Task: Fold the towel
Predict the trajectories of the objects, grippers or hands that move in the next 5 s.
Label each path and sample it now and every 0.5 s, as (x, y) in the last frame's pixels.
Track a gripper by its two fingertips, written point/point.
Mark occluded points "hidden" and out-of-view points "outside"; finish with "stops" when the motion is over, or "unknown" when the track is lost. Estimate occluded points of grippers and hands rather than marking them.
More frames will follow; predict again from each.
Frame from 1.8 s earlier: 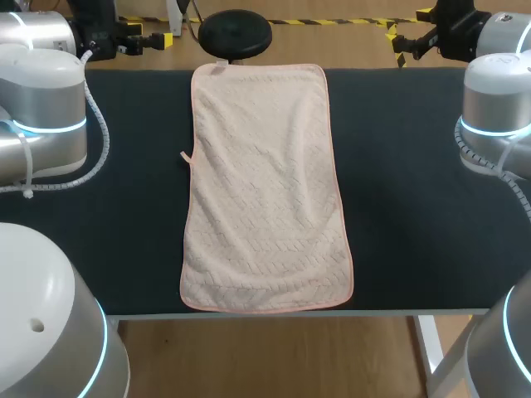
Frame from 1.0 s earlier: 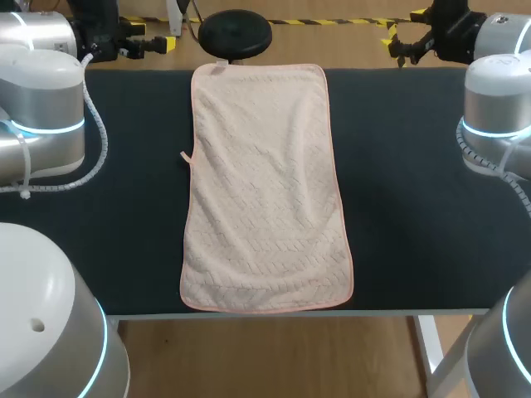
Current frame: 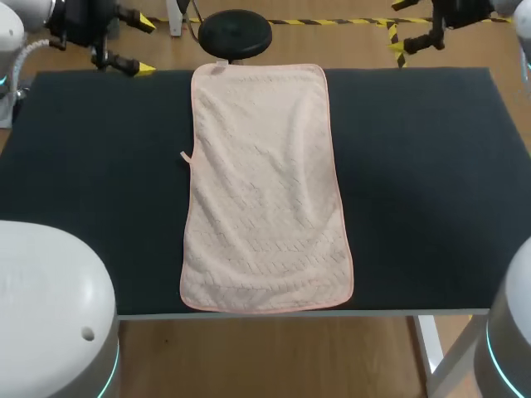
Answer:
robot's left gripper: (155, 32)/(155, 68) (172, 41)/(164, 75) (189, 61)/(179, 92) (195, 79)/(187, 110) (205, 96)/(198, 127) (208, 122)/(205, 151) (209, 139)/(204, 167) (210, 144)/(206, 172) (209, 151)/(206, 177) (207, 154)/(204, 179) (207, 159)/(206, 172)
robot's right gripper: (388, 49)/(390, 12) (379, 59)/(372, 23) (359, 79)/(346, 46) (343, 95)/(335, 64) (335, 122)/(331, 92) (332, 137)/(328, 108) (330, 157)/(325, 128) (327, 159)/(322, 131) (322, 168)/(318, 141) (319, 171)/(315, 145) (320, 168)/(316, 150)

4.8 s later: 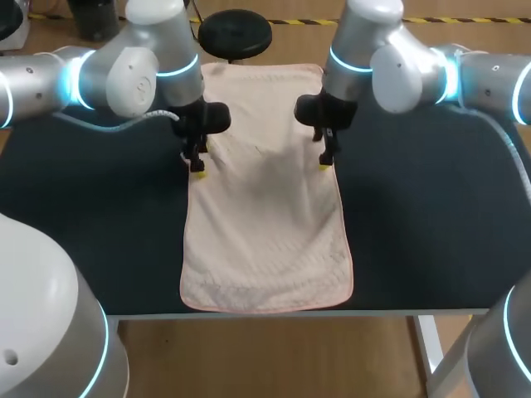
pink towel: (265, 191) (265, 191) (265, 192) (265, 194) (265, 199) (264, 187) (262, 153) (264, 116) (267, 79) (269, 58) (268, 45)
robot's left gripper: (206, 156)/(204, 177) (208, 162)/(207, 165) (201, 158)/(201, 159) (198, 143)/(198, 143) (196, 130)/(196, 130) (188, 106)/(188, 107) (187, 69)/(187, 69) (191, 31)/(191, 32) (197, 0)/(197, 1) outside outside
robot's right gripper: (320, 172)/(316, 147) (317, 158)/(316, 151) (323, 145)/(323, 144) (327, 132)/(327, 132) (336, 121)/(336, 121) (341, 95)/(341, 95) (345, 63)/(344, 63) (348, 28)/(348, 28) outside outside outside

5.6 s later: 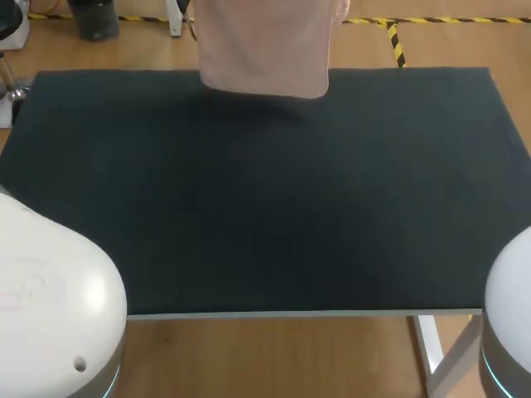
pink towel: (268, 29) (270, 50) (272, 69) (274, 87) (273, 106) (274, 121) (276, 132) (277, 138) (277, 144) (278, 152) (279, 154)
robot's left gripper: outside outside (200, 9)/(199, 10) (198, 45)/(198, 45) (197, 79)/(197, 79) (204, 101)/(204, 101) (205, 118)/(205, 118) (206, 135)/(206, 136) (210, 160)/(209, 160) (209, 191)/(209, 191) (210, 200)/(210, 200)
robot's right gripper: outside outside outside (341, 38)/(341, 37) (343, 70)/(342, 70) (339, 88)/(339, 88) (344, 102)/(344, 102) (348, 121)/(347, 120) (352, 144)/(352, 143) (354, 171)/(354, 171) (351, 178)/(351, 177)

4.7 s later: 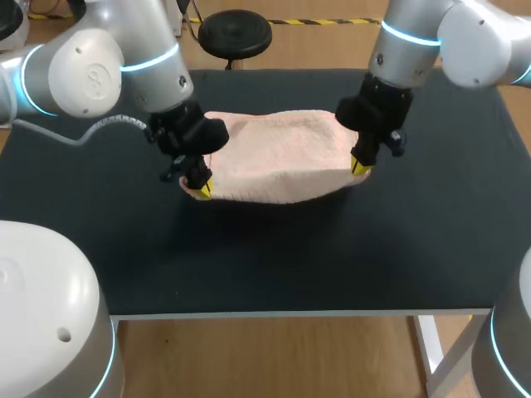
pink towel: (279, 156) (278, 153) (278, 151) (278, 148) (279, 144) (278, 143) (278, 140) stops
robot's left gripper: (210, 198)/(210, 198) (210, 197)/(210, 197) (207, 157)/(207, 157) (211, 129)/(211, 130) (218, 118)/(218, 119) (217, 117)/(217, 118) (216, 116)/(216, 116) (217, 112)/(216, 112) (218, 106)/(215, 117) (217, 94)/(212, 120) (205, 89)/(201, 116)
robot's right gripper: (355, 178)/(355, 178) (350, 174)/(350, 174) (349, 146)/(348, 145) (346, 117)/(346, 117) (341, 108)/(341, 108) (339, 108)/(339, 107) (337, 106)/(337, 105) (336, 105)/(336, 104) (334, 107)/(331, 95) (337, 109)/(332, 83) (345, 109)/(342, 82)

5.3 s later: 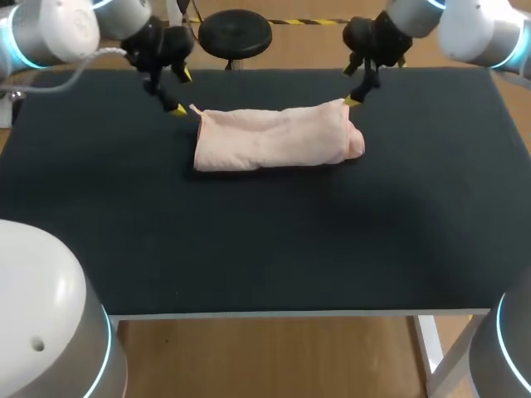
robot's left gripper: (190, 85)/(185, 113) (181, 85)/(174, 116) (176, 88)/(169, 118) stops
robot's right gripper: (345, 106)/(344, 79) (343, 107)/(344, 81) (343, 108)/(344, 82) (342, 102)/(344, 77) (345, 100)/(357, 87) (345, 110)/(361, 111) (345, 114)/(358, 131) (339, 115)/(354, 131) (336, 119)/(350, 136) (331, 121)/(344, 138) (335, 119)/(340, 123)

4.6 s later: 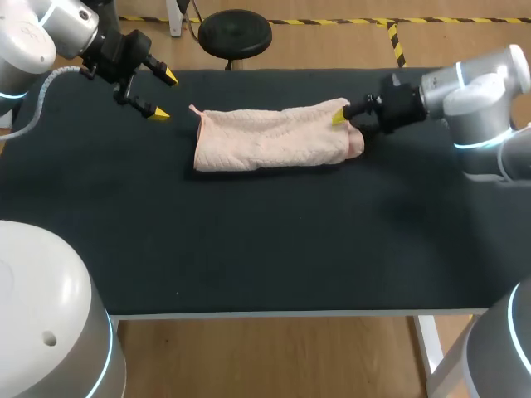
robot's right gripper: (331, 122)/(344, 137) (336, 118)/(339, 121) (329, 109)/(330, 109) (303, 100)/(304, 100) (318, 107)/(322, 107) (339, 109)/(366, 120) (342, 130)/(367, 152) (342, 134)/(361, 161) (337, 135)/(356, 162) (334, 129)/(352, 154) (331, 126)/(350, 149)

